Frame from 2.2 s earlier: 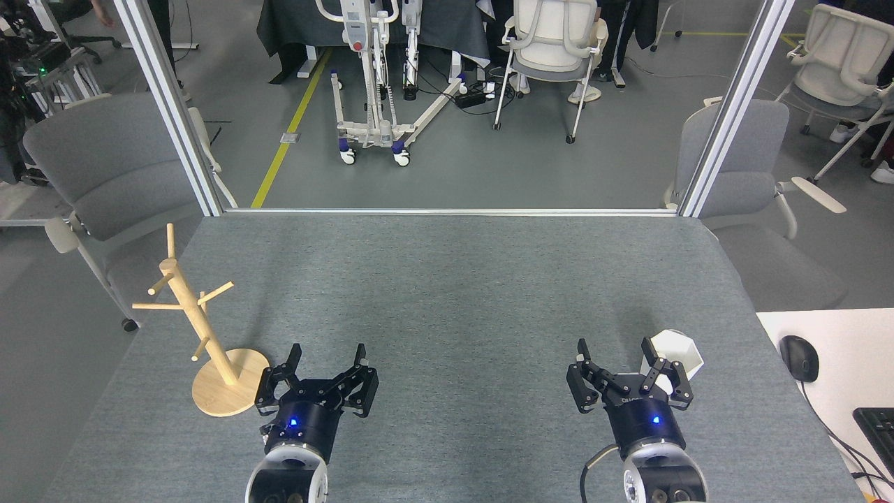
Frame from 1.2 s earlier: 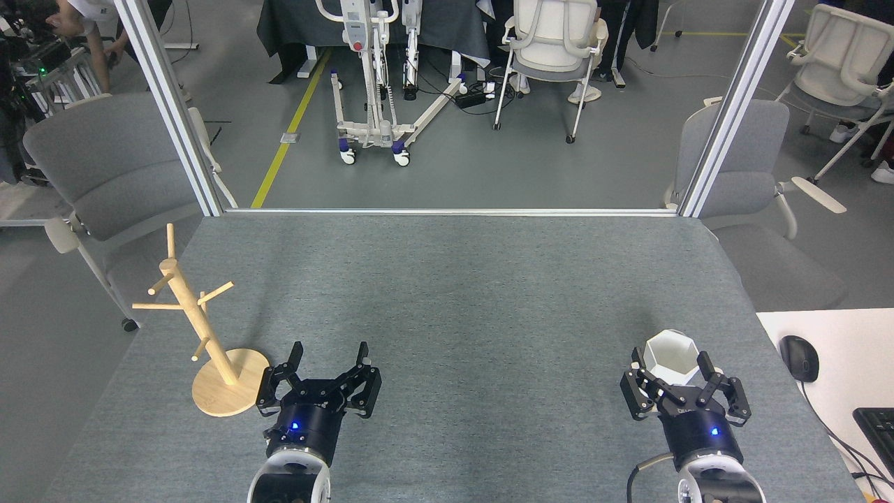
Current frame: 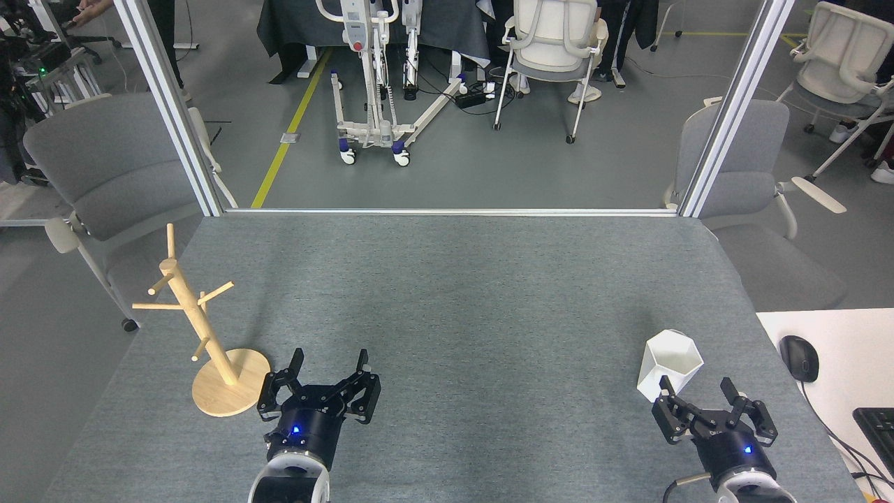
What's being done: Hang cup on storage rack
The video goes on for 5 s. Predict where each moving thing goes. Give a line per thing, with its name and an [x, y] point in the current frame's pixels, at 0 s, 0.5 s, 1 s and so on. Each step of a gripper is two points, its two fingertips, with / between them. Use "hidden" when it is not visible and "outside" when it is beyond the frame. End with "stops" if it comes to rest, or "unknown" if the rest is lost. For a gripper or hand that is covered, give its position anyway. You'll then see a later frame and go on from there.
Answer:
white hexagonal cup: [669, 366] [669, 366] [669, 366] [669, 366] [669, 366] [669, 366] [668, 366] [667, 366] [667, 358] [667, 319] [642, 282]
robot's left gripper: [306, 350]/[365, 351] [305, 347]/[364, 348] [305, 347]/[364, 348] [308, 347]/[366, 348] [307, 348]/[365, 349] [308, 349]/[366, 351] [307, 348]/[366, 350] [310, 347]/[368, 349] [316, 342]/[375, 346] [314, 335]/[373, 339] [376, 347]/[433, 374]
robot's right gripper: [723, 383]/[666, 382] [717, 374]/[662, 373] [709, 371]/[655, 369] [707, 362]/[654, 358] [700, 356]/[648, 353] [697, 353]/[644, 351] [693, 354]/[642, 353] [678, 345]/[653, 345] [668, 344]/[652, 344] [678, 290]/[670, 290] [644, 259]/[644, 259]

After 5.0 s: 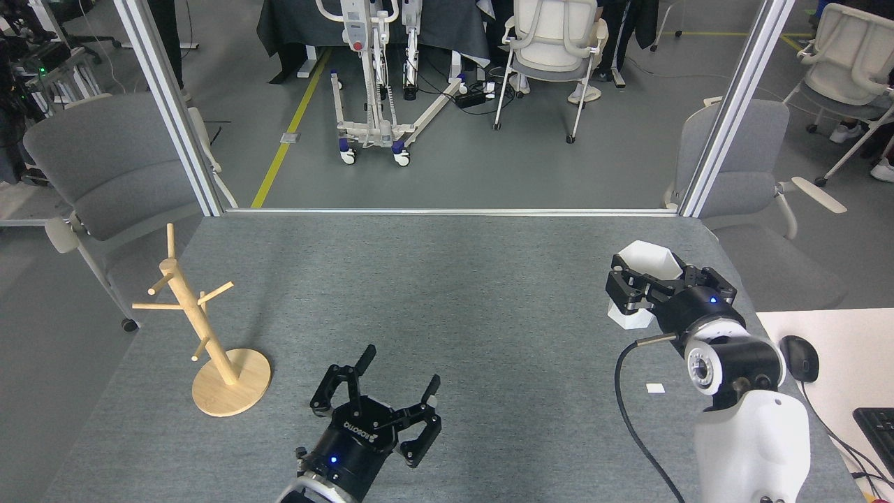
white hexagonal cup: [643, 282] [566, 281] [511, 285] [510, 295] [505, 300] [503, 301] [493, 310] [489, 317] [484, 326] [478, 360] [437, 377]
robot's left gripper: [375, 347]/[432, 374] [502, 330]/[550, 376] [507, 310]/[552, 353] [457, 301]/[502, 334] [458, 301]/[502, 335] [465, 314]/[508, 351] [481, 309]/[524, 347] [505, 325]/[505, 325] [501, 334]/[501, 334] [509, 363]/[509, 363] [465, 384]/[465, 384]
robot's right gripper: [644, 259]/[644, 259] [572, 256]/[572, 256] [512, 261]/[512, 261] [513, 277]/[513, 277] [508, 284]/[508, 284] [511, 283]/[511, 283] [491, 296]/[491, 296] [489, 299]/[489, 299] [509, 299]/[447, 301] [549, 229]/[484, 219] [692, 272]/[632, 262]

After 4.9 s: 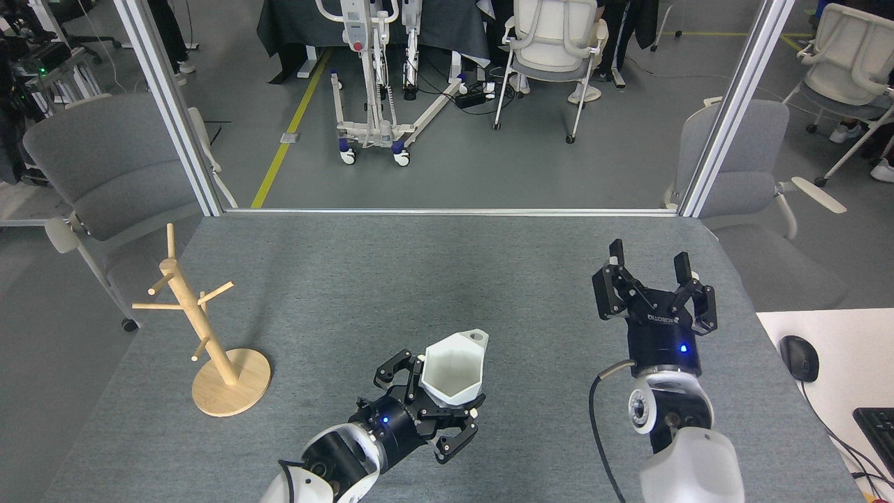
white hexagonal cup: [455, 369] [343, 417] [141, 461] [46, 392] [69, 356] [101, 336] [111, 325] [130, 330] [125, 341] [81, 340] [56, 324]
robot's left gripper: [474, 373]/[474, 373] [368, 416]/[368, 416] [162, 475]/[162, 475] [57, 384]/[57, 384] [80, 354]/[80, 354] [121, 339]/[121, 339] [122, 327]/[122, 327] [143, 330]/[143, 330] [142, 344]/[142, 344] [88, 350]/[88, 350] [75, 319]/[75, 319]
robot's right gripper: [678, 256]/[618, 245] [692, 353]/[635, 360] [698, 370]/[639, 372] [677, 366]/[620, 368] [661, 362]/[606, 365] [659, 355]/[603, 357] [658, 351]/[603, 354] [658, 347]/[602, 349] [657, 345]/[602, 348] [656, 344]/[601, 346] [649, 347]/[594, 350]

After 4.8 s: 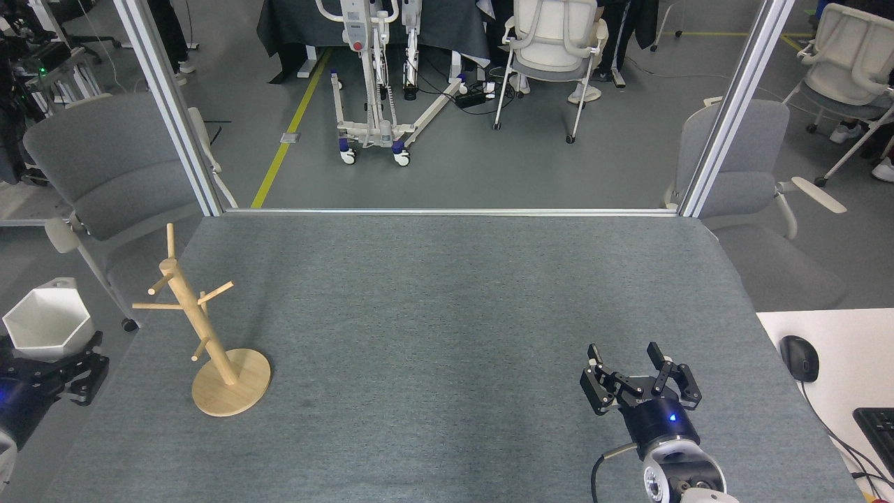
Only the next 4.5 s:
white hexagonal cup: [50, 323] [70, 325] [100, 317] [132, 321] [141, 329] [153, 334] [168, 341] stops
robot's left gripper: [75, 324]/[75, 324] [88, 326]/[88, 326] [118, 320]/[118, 320] [147, 323]/[147, 323] [145, 329]/[166, 337] [131, 328]/[191, 348] [159, 356]/[216, 372] [202, 383]/[256, 394] [322, 330]/[374, 342] [324, 313]/[381, 317]
robot's right gripper: [651, 346]/[596, 349] [648, 349]/[593, 352] [649, 349]/[594, 352] [652, 348]/[597, 351] [650, 348]/[595, 351] [648, 349]/[593, 352] [650, 343]/[594, 346] [655, 304]/[597, 306] [655, 327]/[595, 327] [656, 336]/[596, 334]

